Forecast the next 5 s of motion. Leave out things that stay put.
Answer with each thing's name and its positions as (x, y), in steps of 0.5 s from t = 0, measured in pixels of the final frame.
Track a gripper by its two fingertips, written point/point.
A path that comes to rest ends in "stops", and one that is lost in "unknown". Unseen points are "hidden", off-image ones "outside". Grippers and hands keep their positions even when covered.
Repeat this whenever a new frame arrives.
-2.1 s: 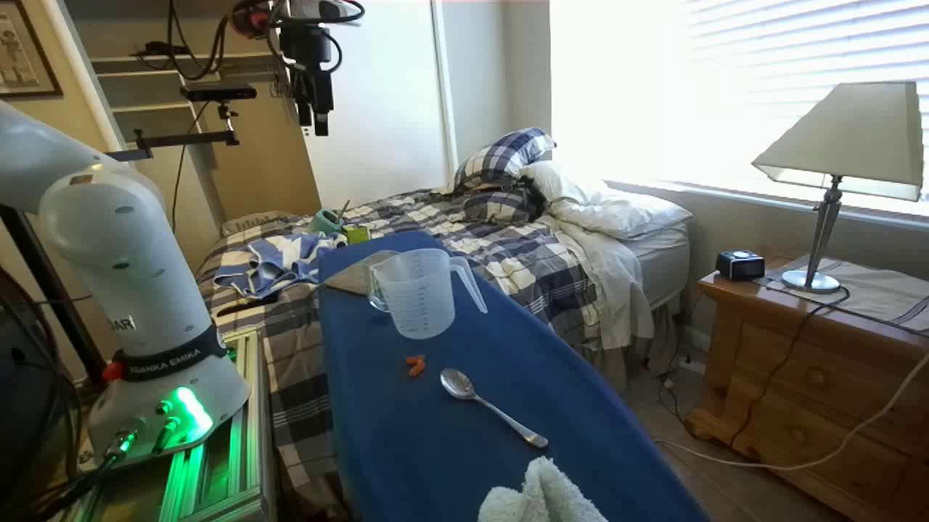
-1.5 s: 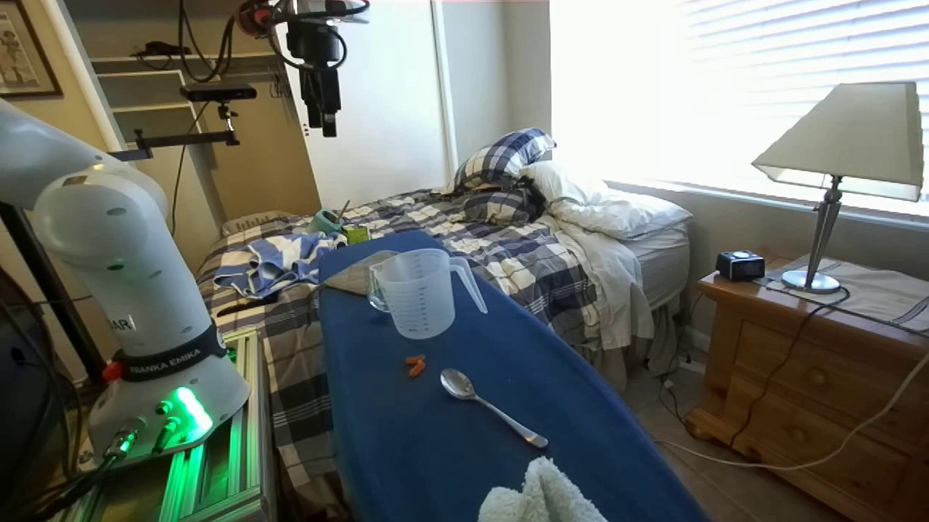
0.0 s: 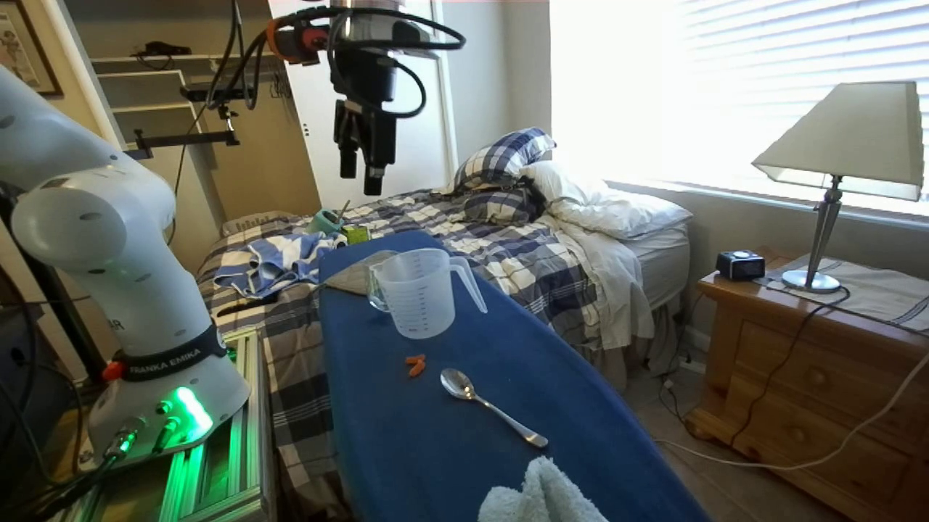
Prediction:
gripper: (371, 195)/(349, 180) (371, 261)/(358, 233) (367, 304)/(349, 268) (366, 351)/(345, 312) (373, 372)/(349, 333) (380, 372)/(355, 334) (397, 373)/(365, 338) (410, 373)/(375, 340) (412, 373)/(383, 346) (418, 369)/(388, 344) (423, 367)/(390, 342)

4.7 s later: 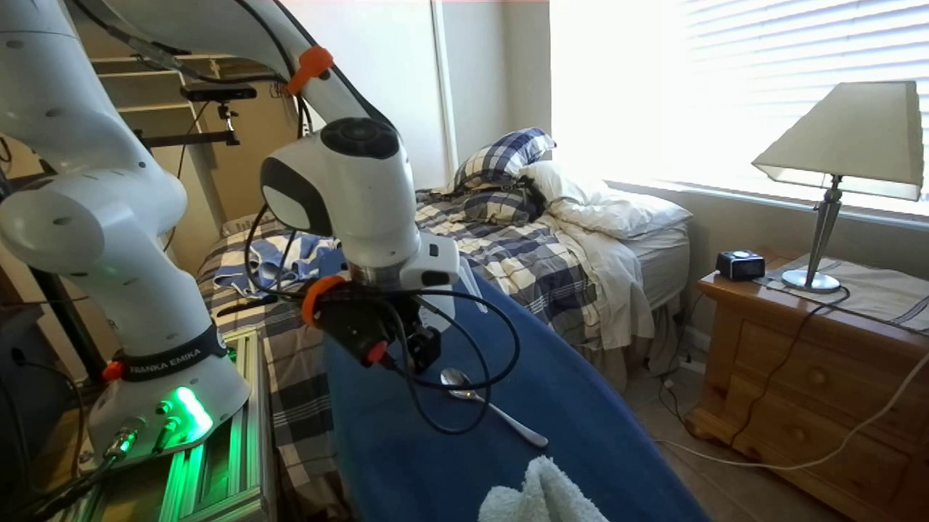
gripper: (419, 369)/(389, 345) (422, 365)/(398, 348) (417, 363)/(408, 357) (417, 363)/(410, 358) (418, 361)/(413, 357) (434, 349)/(428, 345) (454, 335)/(447, 332) (462, 342)/(456, 338) (459, 364)/(453, 359) (457, 382)/(452, 377) (462, 387)/(456, 381)

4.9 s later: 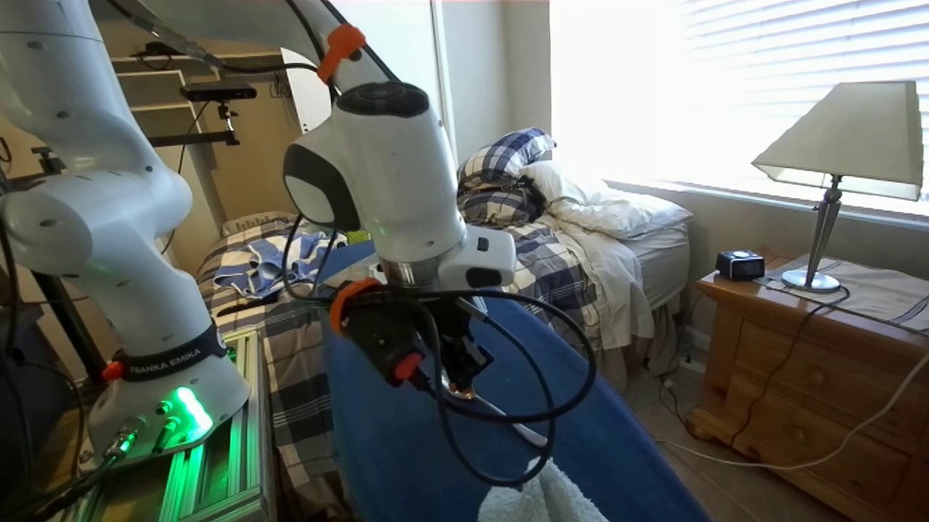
gripper: (462, 387)/(455, 381) (466, 387)/(460, 381) (470, 384)/(465, 379) (470, 386)/(465, 379) (471, 382)/(467, 377) (475, 375)/(470, 366) (469, 379)/(466, 370) (461, 385)/(458, 374) (462, 388)/(457, 371) stops

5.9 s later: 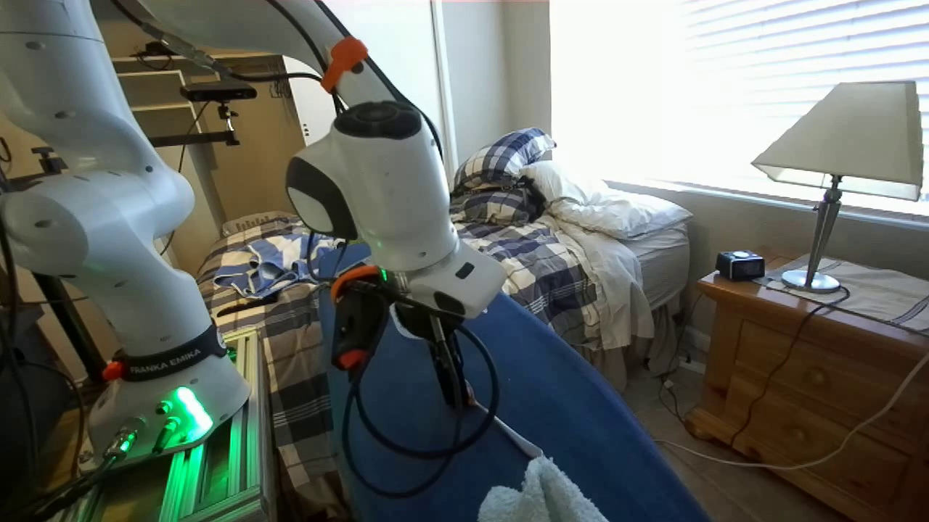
gripper: (457, 403)/(446, 353) (461, 389)/(452, 355) (465, 382)/(455, 347) (466, 382)/(455, 342) (479, 370)/(478, 320) (484, 372)/(488, 322) (494, 400)/(515, 347) (485, 417)/(520, 371) (472, 414)/(513, 373) (467, 420)/(503, 388) (474, 419)/(495, 401)

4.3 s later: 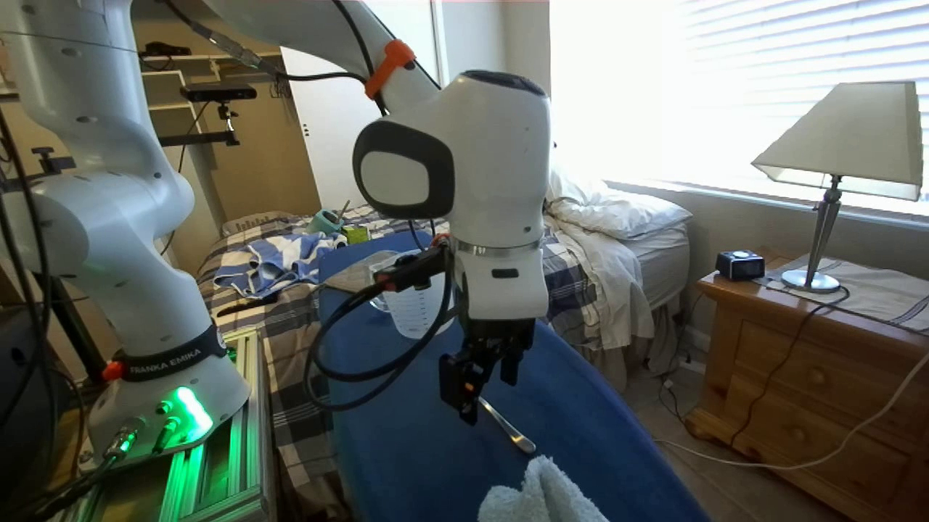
metal spoon: (488, 409) (488, 409) (488, 409) (488, 409) (490, 408) (491, 405) (492, 400) (495, 397) (499, 395) stops
gripper: (467, 419)/(506, 383) (470, 422)/(499, 396) (477, 418)/(495, 402) (481, 416)/(495, 405) (484, 416)/(494, 406) (488, 413)/(493, 408) (490, 411)/(494, 408) (495, 399)/(498, 396) (503, 375)/(506, 373) (505, 378)/(509, 374) (501, 398)/(520, 382)

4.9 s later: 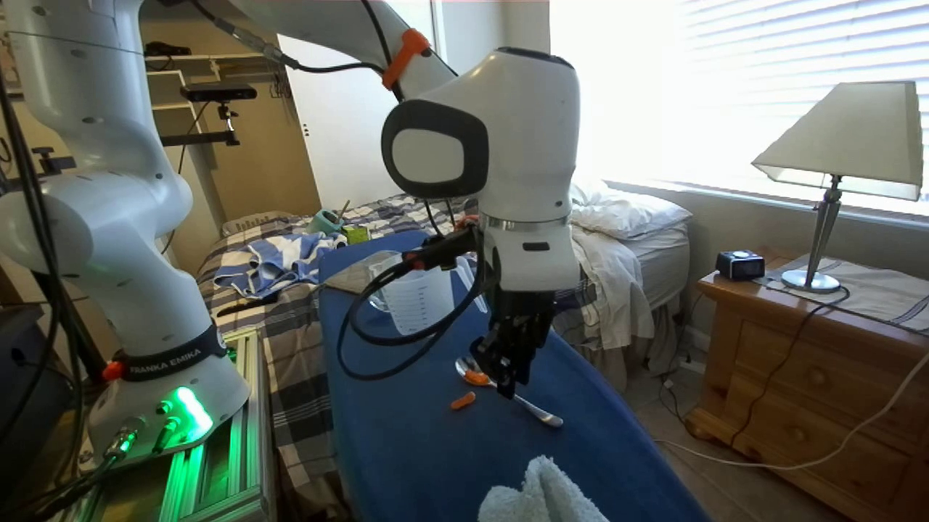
small orange carrot piece: (463, 402) (463, 402) (463, 402) (463, 402) (463, 402) (463, 402) (463, 399) (467, 395) (472, 381) stops
gripper: (505, 393)/(517, 382) (487, 404)/(523, 374) (445, 410)/(497, 379) (426, 419)/(474, 394) (428, 420)/(471, 398) (440, 414)/(467, 400) (447, 410)/(465, 400) (454, 405)/(467, 398) (463, 391)/(475, 383) (471, 372)/(482, 364) (469, 364)/(479, 356)

